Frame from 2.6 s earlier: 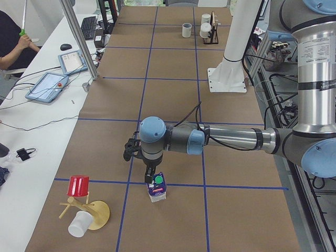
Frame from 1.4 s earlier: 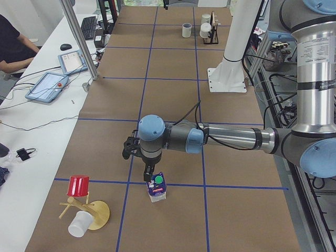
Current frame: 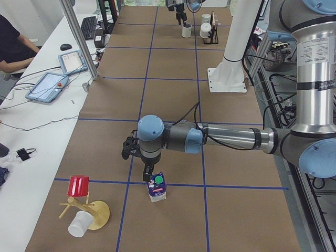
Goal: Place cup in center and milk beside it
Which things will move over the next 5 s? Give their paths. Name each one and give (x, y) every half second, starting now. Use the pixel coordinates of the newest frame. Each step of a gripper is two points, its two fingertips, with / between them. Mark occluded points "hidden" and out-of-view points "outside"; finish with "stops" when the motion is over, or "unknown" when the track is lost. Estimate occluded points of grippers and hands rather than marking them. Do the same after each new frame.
white mug: (187, 30) (187, 30) (180, 28) (169, 26) (150, 26) (148, 42) (147, 59) (147, 69) (148, 71) stops
left gripper: (146, 181)/(150, 175) (146, 182)/(150, 176) (146, 181)/(149, 175) (145, 180)/(148, 174) (143, 178)/(146, 172) (139, 177)/(143, 171) (135, 176)/(139, 170) (133, 177)/(138, 171) (134, 179)/(138, 173) (146, 191)/(148, 185) (156, 200)/(157, 193)
right gripper: (180, 25)/(185, 24) (182, 26)/(185, 25) (177, 23)/(179, 22) (167, 20)/(169, 20) (149, 20)/(149, 18) (147, 36)/(147, 34) (146, 53)/(147, 51) (146, 62)/(146, 60) (146, 61)/(146, 58) (144, 55)/(145, 51) (144, 48)/(144, 45)

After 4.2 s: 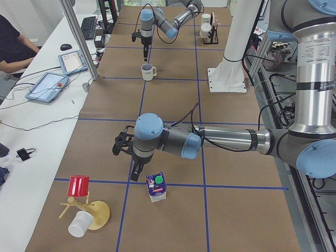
blue and white milk carton: (156, 187) (156, 187) (156, 187) (156, 187) (156, 187) (156, 187) (154, 184) (149, 177) (144, 171) (140, 144) (137, 113)
left gripper: (134, 180)/(138, 174) (155, 199)/(156, 193) (155, 198)/(156, 191) (154, 195)/(154, 188) (155, 194)/(155, 188) (157, 195)/(156, 188) (155, 190)/(154, 183) (149, 181)/(148, 174) (143, 172)/(143, 166) (138, 141)/(138, 136) (134, 107)/(133, 102)
right gripper: (145, 61)/(146, 58) (144, 50)/(144, 47) (144, 47)/(144, 44) (144, 46)/(145, 42) stops

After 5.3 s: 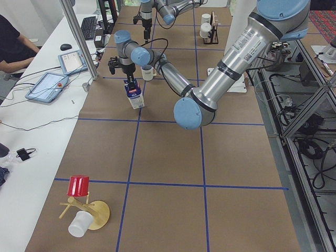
blue and white milk carton: (134, 94) (138, 87) (143, 80) (145, 76) stops
left gripper: (131, 86)/(130, 82) (136, 79)/(135, 75) (141, 72)/(140, 68) (144, 68)/(143, 65) (144, 66)/(144, 63) (137, 75)/(138, 71) (132, 99)/(133, 95) (130, 130)/(132, 125) (127, 161)/(130, 155) (128, 177)/(130, 172) (129, 183)/(132, 177)
right gripper: (146, 44)/(147, 40) (146, 44)/(147, 40) (146, 44)/(147, 40) (146, 44)/(147, 40) (146, 42)/(147, 39) (146, 34)/(146, 31) (148, 25)/(148, 22) (151, 18)/(152, 16) (155, 11)/(156, 9) outside outside

